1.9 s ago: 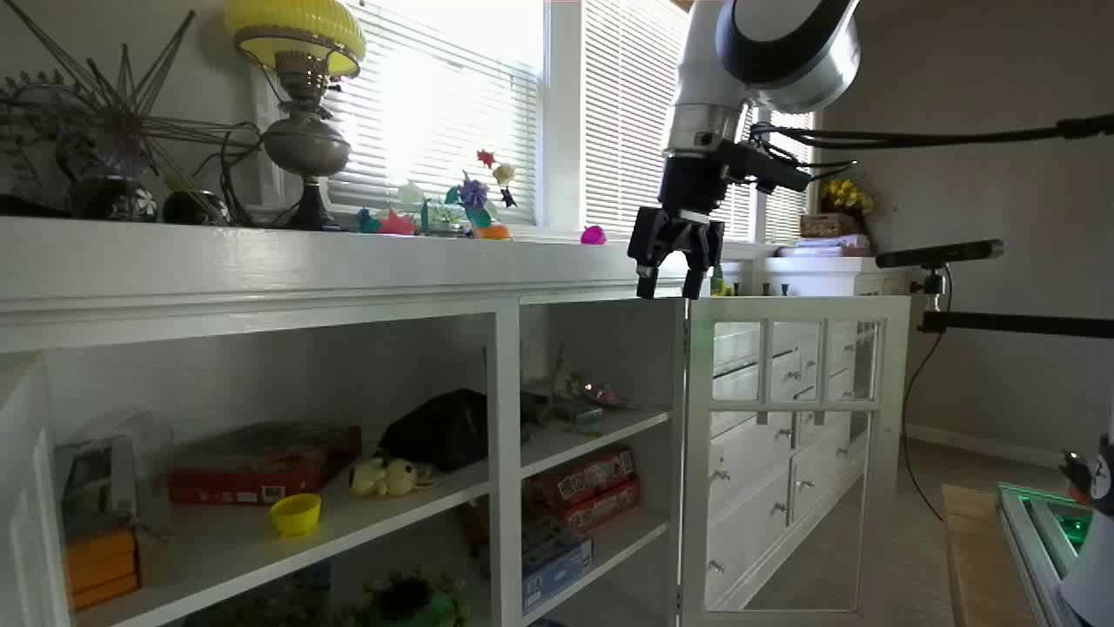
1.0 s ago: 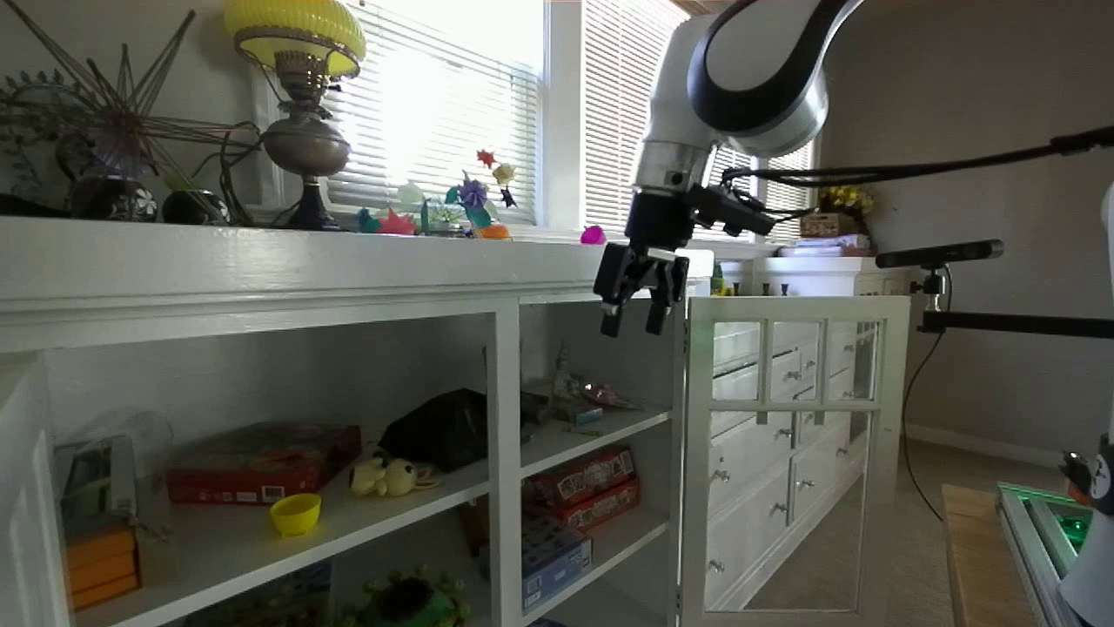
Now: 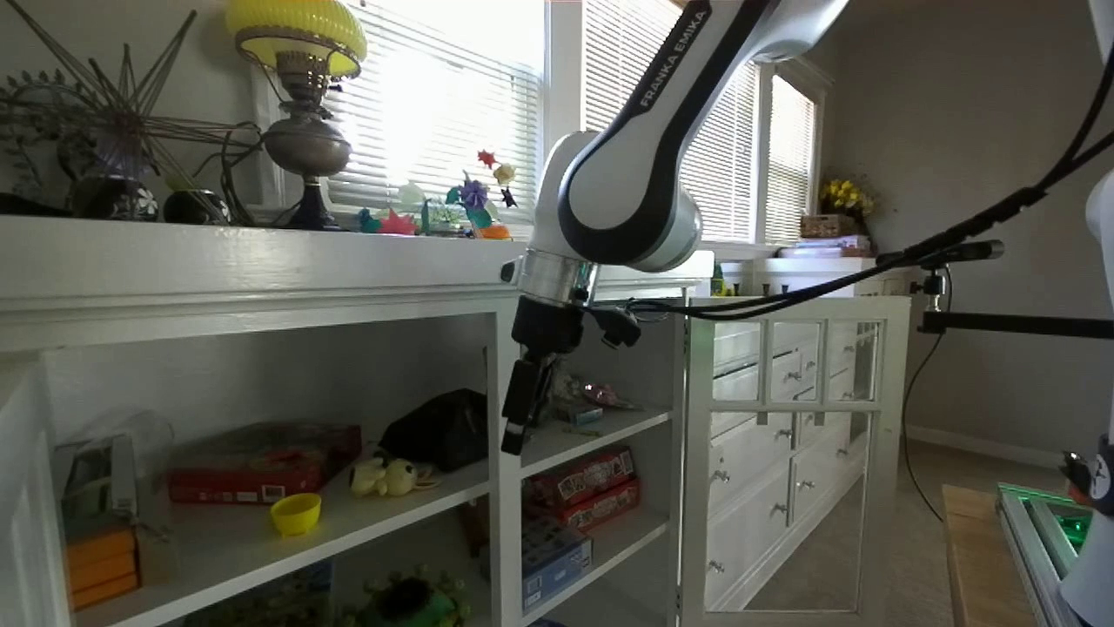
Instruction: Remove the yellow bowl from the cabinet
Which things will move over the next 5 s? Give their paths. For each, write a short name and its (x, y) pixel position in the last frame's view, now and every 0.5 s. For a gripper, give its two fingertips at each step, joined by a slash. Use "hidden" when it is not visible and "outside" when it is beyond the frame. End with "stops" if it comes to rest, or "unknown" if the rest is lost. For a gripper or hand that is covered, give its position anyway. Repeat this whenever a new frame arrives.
gripper: (527, 425)/(510, 450) (528, 439)/(514, 467) (491, 439)/(488, 478) (438, 441)/(437, 485) (400, 447)/(399, 494) (384, 448)/(383, 494) (385, 451)/(385, 498) (389, 472)/(390, 522) (358, 469)/(357, 520) (337, 470)/(336, 523) (326, 475)/(326, 529)

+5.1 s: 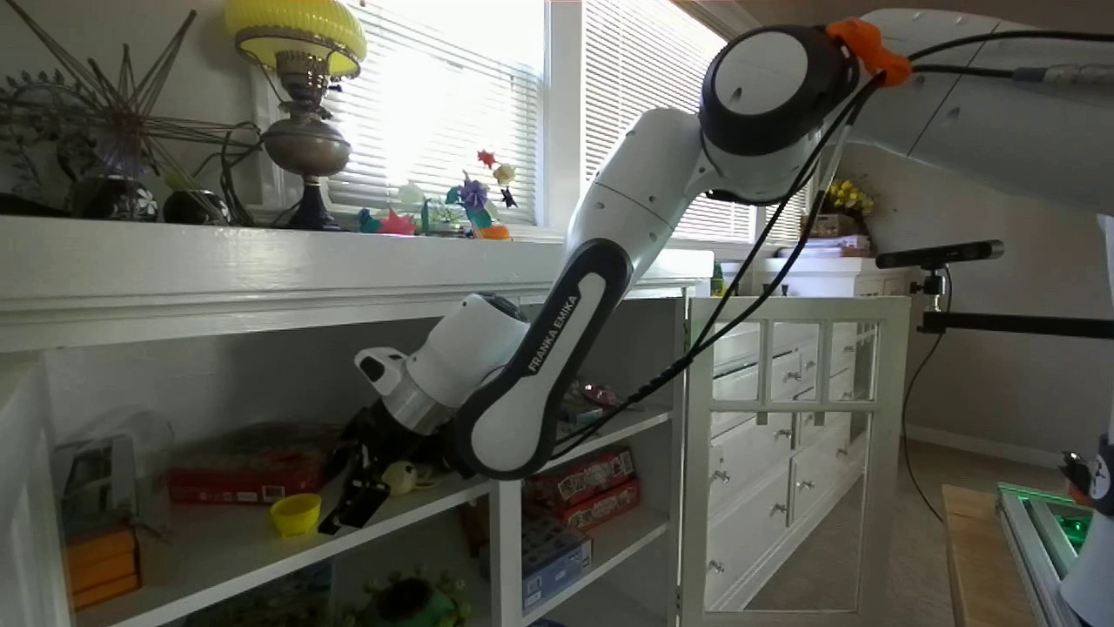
small yellow bowl: (296, 514) (296, 514) (294, 516) (294, 516) (295, 514) (296, 514) (296, 514) (294, 514) (289, 510) (275, 505) (246, 515)
gripper: (326, 475)/(325, 528) (318, 489)/(316, 517) (303, 507)/(303, 507) (299, 514)/(299, 516) (295, 489)/(294, 521) (295, 477)/(295, 532) (298, 484)/(299, 534) (290, 509)/(290, 529) (290, 520)/(290, 524) (276, 512)/(276, 516) (245, 525)/(245, 530)

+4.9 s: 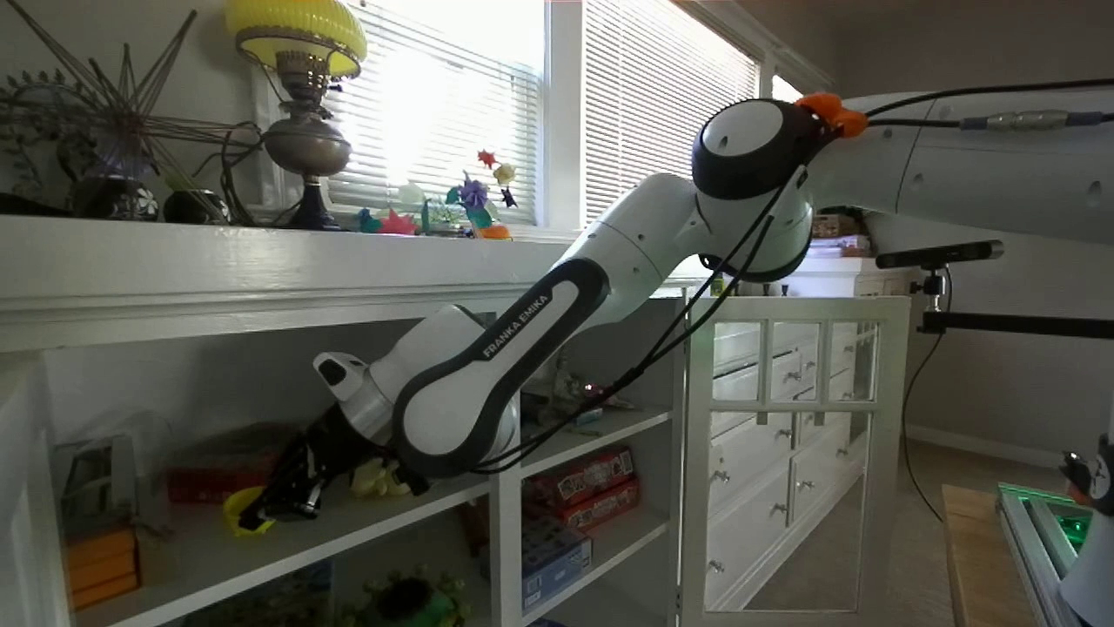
small yellow bowl: (249, 510) (228, 543) (231, 553) (239, 574) (291, 579) (355, 580) (430, 552) (489, 478) (507, 399) (516, 318) (525, 237)
gripper: (249, 519)/(249, 524) (227, 553)/(227, 557) (231, 559)/(231, 564) (238, 584)/(238, 590) (241, 599)/(242, 605) (324, 618)/(326, 624) (445, 559)/(449, 565) (511, 493)/(516, 497) (516, 413)/(520, 417) (527, 328)/(532, 331) (539, 235)/(543, 237)

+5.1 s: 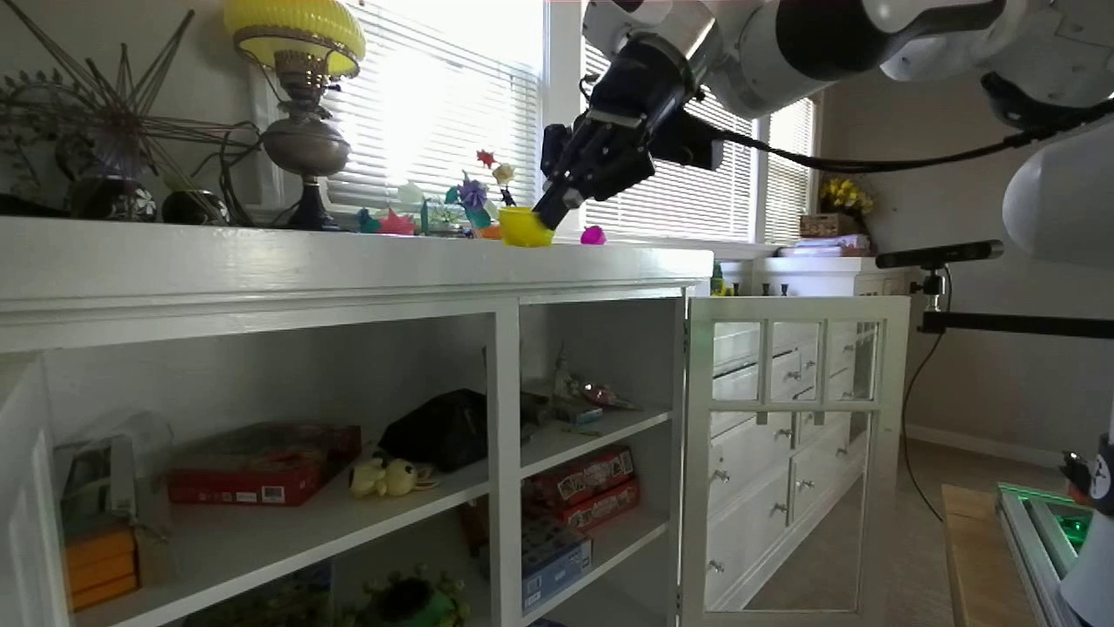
small yellow bowl: (526, 226) (504, 165) (470, 160) (463, 180) (457, 199) (451, 218) stops
gripper: (538, 223)/(542, 225) (513, 159)/(516, 160) (473, 156)/(475, 157) (455, 176)/(456, 177) (454, 199)/(455, 200) (452, 212)/(453, 213) (449, 221)/(451, 223) (437, 202)/(445, 208) (436, 166)/(451, 176) (422, 114)/(442, 121) (440, 43)/(474, 37)

